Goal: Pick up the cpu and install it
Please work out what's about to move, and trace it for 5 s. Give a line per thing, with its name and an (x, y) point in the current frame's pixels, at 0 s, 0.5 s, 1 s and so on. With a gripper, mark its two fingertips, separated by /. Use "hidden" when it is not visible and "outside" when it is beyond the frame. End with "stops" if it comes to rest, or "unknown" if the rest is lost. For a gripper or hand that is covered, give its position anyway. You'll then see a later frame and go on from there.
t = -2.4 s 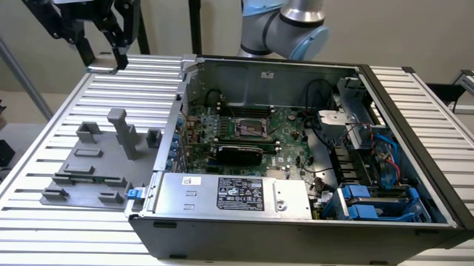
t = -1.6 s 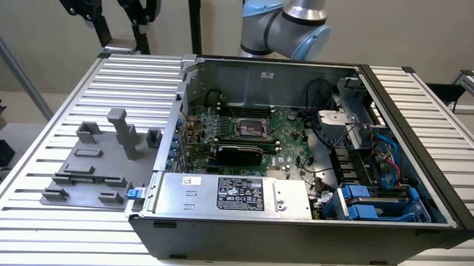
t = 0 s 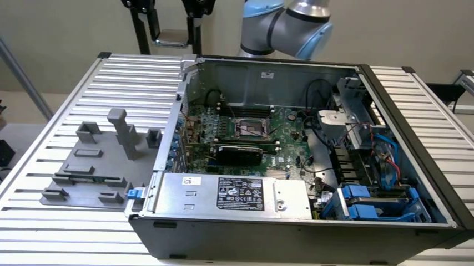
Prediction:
silver square CPU: (172, 38) (189, 40) (204, 42) (217, 44) (228, 45) (237, 47) (247, 50) (253, 53) (260, 57) (262, 59) (263, 61)
gripper: (192, 43)/(160, 40) (208, 44)/(177, 42) (223, 47)/(193, 44) (234, 48)/(205, 46) (244, 49)/(216, 47) (251, 50)/(225, 48) (260, 53)/(235, 50) (270, 56)/(246, 54) (274, 60)/(250, 58) (274, 62)/(250, 61) (275, 64)/(252, 63)

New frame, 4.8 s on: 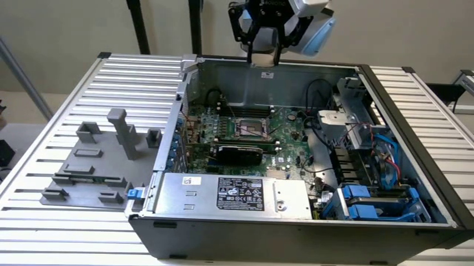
silver square CPU: (262, 60) (264, 62) (264, 65) (263, 68) stops
gripper: (274, 63)/(251, 62) (276, 65)/(253, 63) (275, 67)/(253, 66) (275, 71)/(253, 69) (274, 73)/(253, 71) stops

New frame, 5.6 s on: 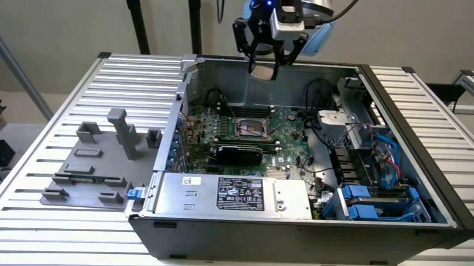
silver square CPU: (261, 72) (261, 73) (261, 74) (261, 75) (261, 76) (260, 77) (260, 79) (260, 81) (260, 82) (261, 84) (261, 87)
gripper: (273, 78)/(253, 72) (273, 79)/(253, 73) (273, 81)/(254, 73) (272, 82)/(254, 74) (272, 83)/(255, 74) (271, 85)/(256, 75) (270, 86)/(256, 76) (269, 88)/(257, 77) (269, 90)/(258, 78) (267, 92)/(259, 80) (266, 94)/(259, 82)

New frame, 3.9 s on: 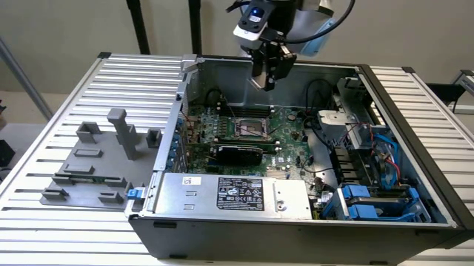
silver square CPU: (260, 82) (260, 84) (261, 86) (261, 89) (261, 91) (261, 95) (260, 98) (258, 101) (256, 105) (255, 108) (254, 111)
gripper: (269, 89)/(257, 78) (268, 91)/(258, 79) (266, 94)/(259, 81) (265, 96)/(260, 84) (264, 99)/(260, 87) (262, 103)/(261, 90) (259, 106)/(259, 93) (256, 109)/(256, 96) (254, 112)/(254, 99) (254, 115)/(254, 102) (254, 117)/(254, 105)

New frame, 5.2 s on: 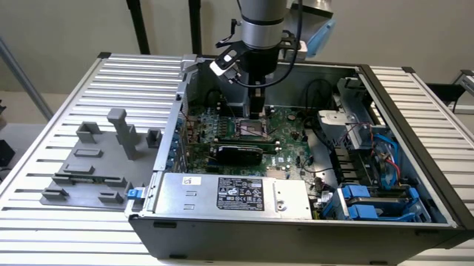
silver square CPU: (254, 112) (254, 115) (254, 117) (253, 120) (253, 121) (253, 122) stops
gripper: (254, 118)/(253, 106) (254, 121)/(253, 108) (254, 123)/(253, 111) (254, 126)/(253, 113) (253, 129)/(252, 116) (253, 131)/(252, 118) stops

